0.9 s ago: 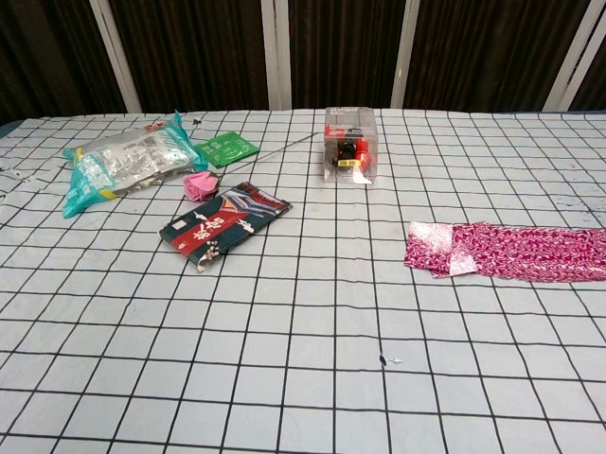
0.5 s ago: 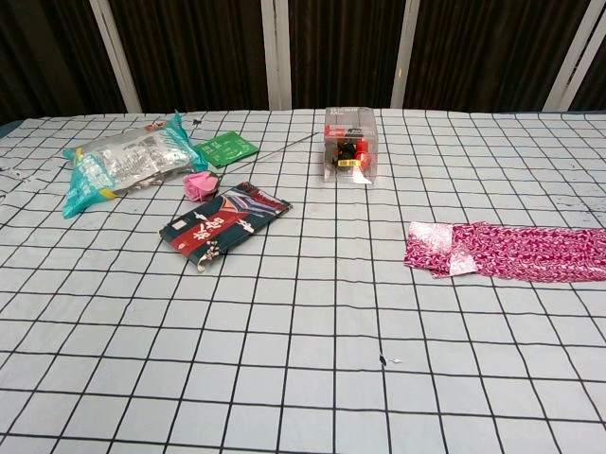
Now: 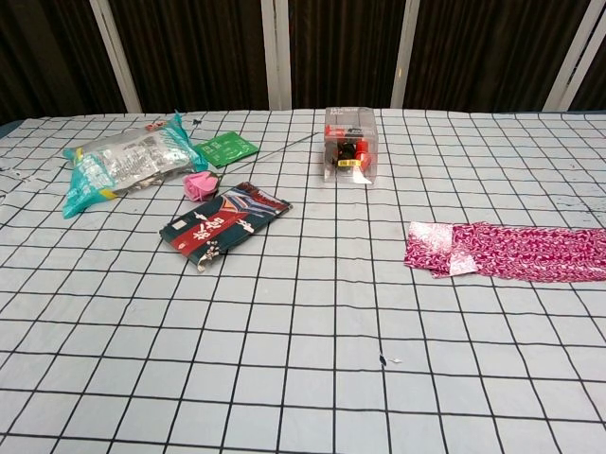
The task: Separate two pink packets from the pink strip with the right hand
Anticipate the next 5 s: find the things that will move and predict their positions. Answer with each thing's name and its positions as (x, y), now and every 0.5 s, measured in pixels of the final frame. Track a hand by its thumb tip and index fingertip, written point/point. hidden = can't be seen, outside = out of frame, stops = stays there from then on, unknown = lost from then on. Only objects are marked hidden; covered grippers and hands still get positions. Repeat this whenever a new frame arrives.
pink patterned packet: (429, 246) (429, 246) (429, 246) (429, 246) (429, 246) (427, 246) (408, 249) (373, 255) (345, 262) stops
right robot hand: outside outside (586, 243)/(508, 198) (503, 270)/(440, 232) (476, 279)/(420, 247) (473, 282)/(418, 248) (452, 289)/(399, 252) (416, 299)/(364, 260) (385, 306)/(334, 268) (431, 274)/(380, 239) (464, 267)/(413, 234)

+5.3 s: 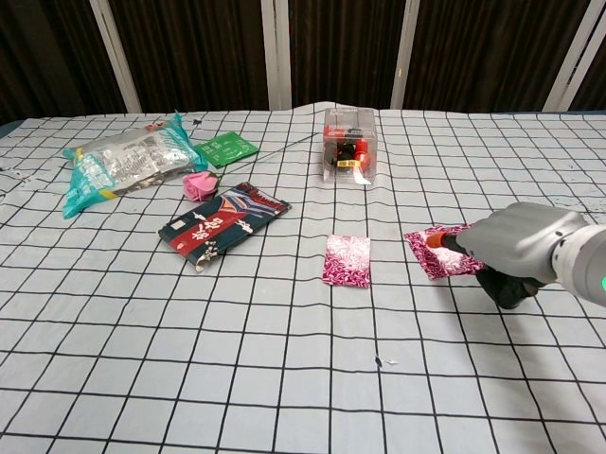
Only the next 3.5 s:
pink patterned packet: (437, 254) (440, 261) (444, 279) (449, 289) (449, 289) (444, 287) (448, 310) (460, 346)
right robot hand: (478, 273)/(427, 241) (487, 290)/(432, 256) (504, 316)/(440, 278) (523, 333)/(451, 293) (523, 324)/(451, 282) (510, 323)/(444, 283) (523, 351)/(447, 306) (548, 392)/(459, 340)

